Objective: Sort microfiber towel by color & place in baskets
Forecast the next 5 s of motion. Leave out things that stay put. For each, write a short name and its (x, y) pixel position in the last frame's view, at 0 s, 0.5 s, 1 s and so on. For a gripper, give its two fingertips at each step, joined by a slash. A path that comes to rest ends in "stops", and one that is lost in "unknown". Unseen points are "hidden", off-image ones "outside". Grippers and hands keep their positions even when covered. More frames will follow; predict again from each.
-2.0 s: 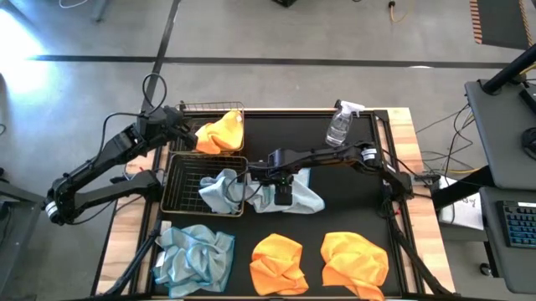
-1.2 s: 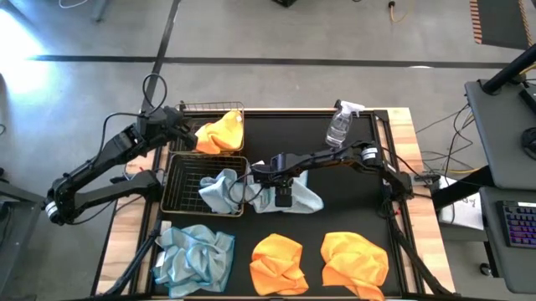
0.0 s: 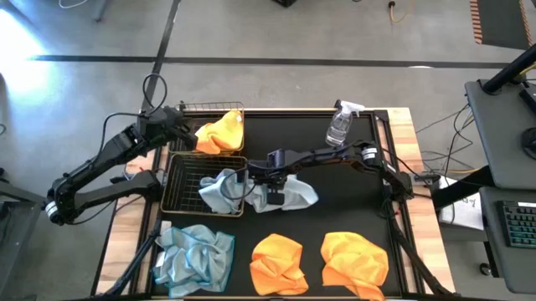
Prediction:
light blue microfiber towel: (281, 191) (281, 191) (281, 191) (281, 191) (281, 191) (281, 191) (273, 189) (245, 183) (213, 176) (207, 174) (220, 182)
right gripper: (270, 185)/(270, 180) (270, 185)/(270, 180) (269, 186)/(269, 181) (270, 187)/(271, 182) (270, 188)/(272, 183) (271, 188)/(272, 183) (262, 183)/(263, 178) (240, 171)/(241, 166) (212, 156)/(212, 151) (202, 152)/(202, 146) (217, 171)/(217, 166)

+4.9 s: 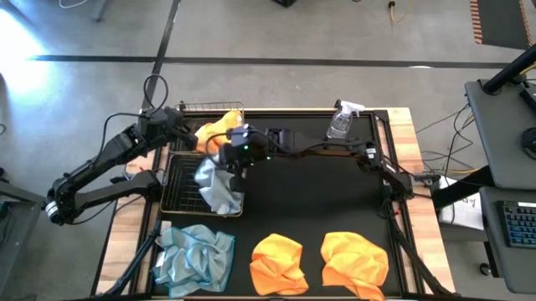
left gripper: (198, 140)/(194, 143) (199, 140)/(196, 143) (199, 140)/(197, 143) (199, 140)/(197, 143) (203, 136)/(202, 140) (210, 135)/(213, 141) (216, 141)/(218, 147) stops
right gripper: (216, 169)/(216, 164) (221, 179)/(220, 174) (223, 185)/(220, 179) (219, 187)/(214, 176) (257, 198)/(251, 184) (277, 221)/(271, 207) (280, 239)/(274, 224) (274, 244)/(269, 229) (270, 249)/(265, 235) (272, 254)/(264, 240) (271, 259)/(265, 248)

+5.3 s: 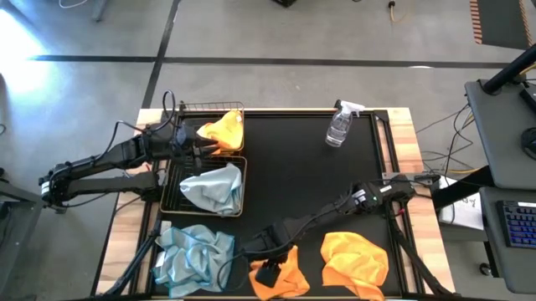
orange microfiber towel: (278, 270) (278, 270) (278, 270) (278, 270) (278, 270) (278, 270) (269, 263) (245, 197) (227, 146) (218, 120) (216, 119)
right gripper: (271, 263)/(267, 255) (271, 263)/(267, 256) (270, 263)/(267, 257) (270, 263)/(267, 258) (270, 263)/(267, 258) (270, 263)/(267, 258) (263, 255)/(261, 250) (247, 194)/(247, 189) (226, 142)/(227, 137) (216, 113)/(218, 108) (215, 114)/(217, 109)

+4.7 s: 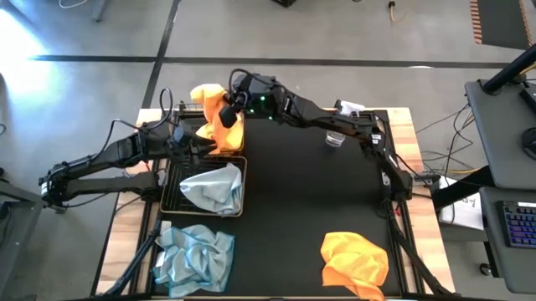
orange microfiber towel: (217, 115) (216, 122) (215, 129) (216, 134) stops
right gripper: (215, 107)/(217, 102) (215, 118)/(217, 113) (215, 129)/(216, 124) (217, 139)/(217, 132) (220, 142)/(220, 131) (219, 140)/(217, 127) (224, 138)/(221, 125) (245, 152)/(242, 138) (270, 218)/(265, 204) (300, 255)/(291, 243) (326, 263)/(315, 253)

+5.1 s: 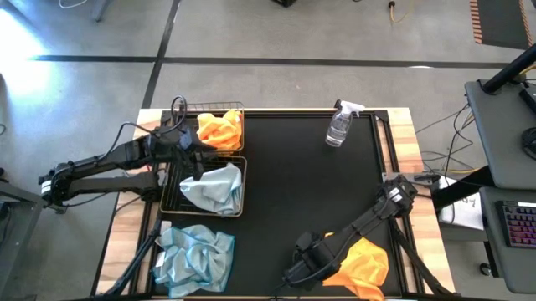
orange microfiber towel: (355, 263) (355, 263) (355, 263) (355, 264) (348, 260) (313, 236) (278, 213) (256, 166) (235, 127) (225, 123) (219, 126)
right gripper: (331, 264)/(319, 253) (337, 264)/(325, 253) (341, 264)/(330, 253) (339, 261)/(334, 256) (333, 257)/(329, 253) (309, 236)/(305, 232) (284, 216)/(281, 212) (259, 168)/(257, 164) (235, 127)/(235, 122) (224, 121)/(225, 116) (220, 125)/(221, 120)

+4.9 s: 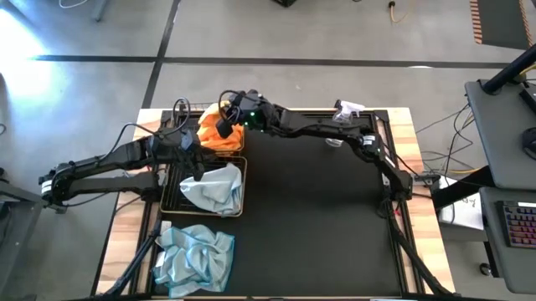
left gripper: (216, 150)/(216, 156) (216, 152)/(216, 158) (216, 154)/(217, 160) (216, 155)/(216, 160) (215, 156)/(215, 162) (214, 169)/(213, 175) (211, 198)/(210, 205) (209, 227)/(207, 235) (203, 234)/(198, 242) (196, 241)/(189, 249) (192, 246)/(184, 253)
right gripper: (220, 123)/(221, 118) (219, 131)/(219, 125) (219, 137)/(218, 128) (222, 150)/(221, 137) (232, 172)/(229, 159) (243, 192)/(238, 179) (256, 209)/(250, 196) (269, 225)/(262, 212) stops

